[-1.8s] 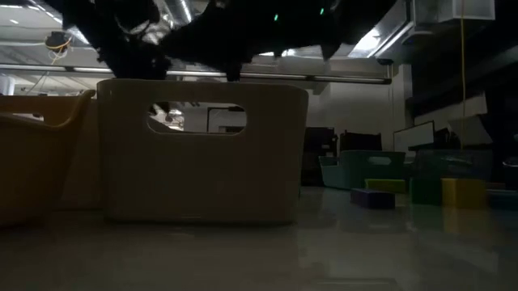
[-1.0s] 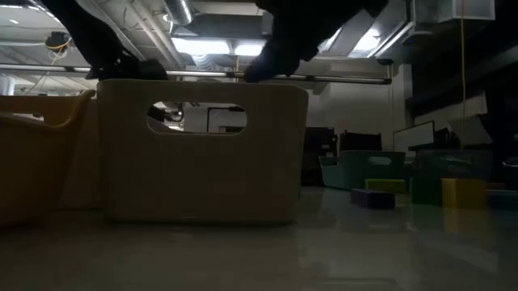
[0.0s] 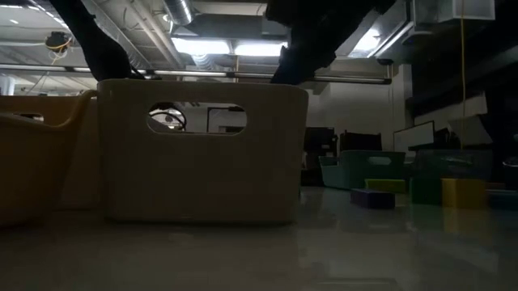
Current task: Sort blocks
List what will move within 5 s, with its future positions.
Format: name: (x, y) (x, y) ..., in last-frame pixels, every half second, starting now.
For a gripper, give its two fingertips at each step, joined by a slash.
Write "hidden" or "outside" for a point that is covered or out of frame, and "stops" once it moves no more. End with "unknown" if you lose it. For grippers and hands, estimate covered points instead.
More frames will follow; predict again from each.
red block: hidden hidden hidden (227, 61) (214, 109) hidden hidden hidden hidden hidden hidden
robot's left gripper: (142, 182)/(147, 183) (163, 162)/(167, 162) (204, 129)/(207, 124) (231, 69)/(229, 58) (223, 90)/(220, 76) (224, 114)/(217, 95) stops
robot's right gripper: (270, 81)/(269, 85) (330, 34)/(327, 39) (382, 79)/(380, 84) (386, 102)/(385, 105) (390, 94)/(388, 100) (374, 61)/(368, 72) (350, 98)/(339, 98) (335, 92)/(324, 92) (368, 132)/(339, 122) (386, 184)/(349, 173) (400, 209)/(370, 205)

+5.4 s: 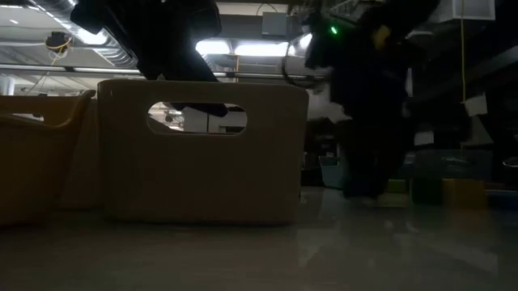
purple block: (363, 189) (316, 117) hidden hidden hidden hidden hidden hidden hidden hidden hidden
robot's left gripper: (224, 114)/(218, 96) (251, 89)/(255, 73) (256, 82)/(262, 69) (254, 86)/(258, 78) (254, 86)/(255, 84) (226, 73)/(225, 70) outside outside outside outside (44, 54)/outside
robot's right gripper: (364, 189)/(355, 188) (310, 112)/(302, 113) (267, 88)/(263, 88) (257, 80)/(254, 80) (261, 81)/(255, 83) (333, 114)/(318, 116) (387, 143)/(374, 144) (400, 156)/(391, 155) (411, 158)/(404, 158) (440, 197)/(430, 195) (441, 201)/(433, 200)

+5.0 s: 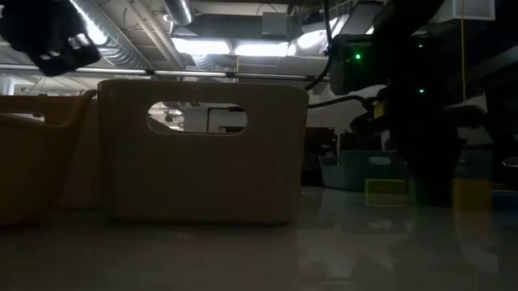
dark green block: (431, 192) (390, 144) (372, 133) (367, 143) hidden hidden hidden hidden hidden hidden hidden
robot's left gripper: (44, 54)/outside (175, 36)/(161, 10) (215, 61)/(213, 49) (236, 78)/(239, 75) (230, 104)/(234, 100) (218, 101)/(221, 96) (226, 80)/(228, 74) (226, 82)/(227, 76) (223, 90)/(224, 84) stops
robot's right gripper: (441, 201)/(433, 200) (399, 145)/(390, 142) (379, 132)/(375, 128) (370, 144)/(369, 140) (379, 134)/(375, 132) (383, 111)/(380, 120) (403, 147)/(399, 144) (400, 165)/(395, 159) (394, 177)/(390, 170) (391, 193)/(387, 183) (398, 198)/(395, 194)

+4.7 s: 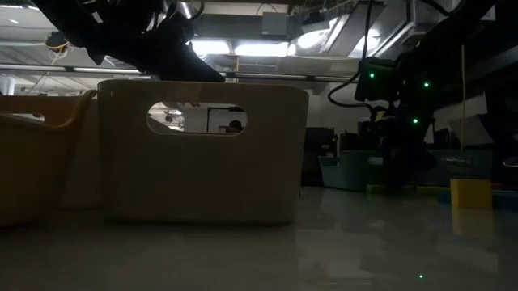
lime green block: (389, 189) (384, 183) (379, 177) (387, 169) (413, 156) (439, 143) hidden hidden hidden hidden hidden
robot's right gripper: (392, 195)/(388, 186) (399, 197)/(397, 195) (395, 192)/(393, 192) (376, 154)/(373, 155) (420, 129)/(415, 127) (451, 141)/(448, 137) (451, 143)/(448, 139) (487, 126)/(487, 128) (488, 118)/(482, 121) outside/(512, 151) (496, 168)/(488, 162)

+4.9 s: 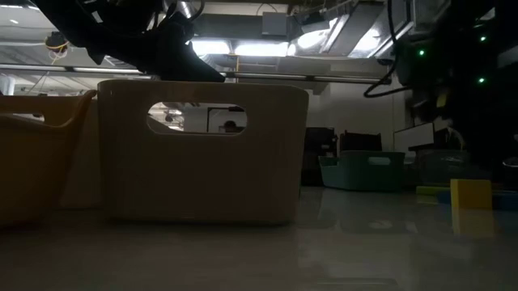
orange block: (488, 188) (488, 188) (488, 188) (488, 188) (473, 187) (441, 186) (440, 185) (437, 175) hidden hidden hidden
teal block: (456, 197) (456, 197) (456, 197) (456, 197) (450, 197) (438, 196) stops
robot's right gripper: (496, 166)/(487, 161) (510, 181)/(499, 173) (509, 183)/(499, 174) (503, 191)/(494, 183) (484, 186)/(477, 182) (440, 171)/(433, 169) (451, 193)/(440, 188) (445, 177)/(442, 177) (447, 117)/(443, 120) outside outside

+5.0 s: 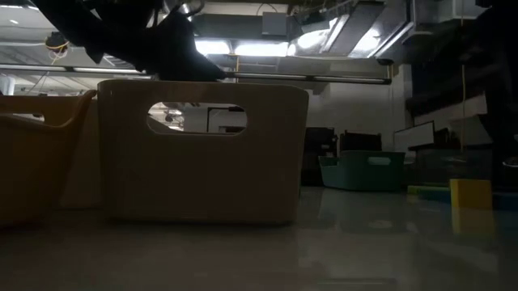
yellow block: (471, 194) (471, 194) (471, 194) (471, 194) (471, 194) (471, 195) (493, 192) (503, 123) hidden hidden hidden
robot's left gripper: (224, 87)/(225, 78) (224, 76)/(223, 65) (224, 69)/(221, 57) stops
robot's right gripper: outside outside (456, 107)/(445, 112) (453, 147)/(449, 149) (472, 158)/(464, 165) (479, 188)/(469, 189) (505, 184)/(497, 189) outside outside outside outside

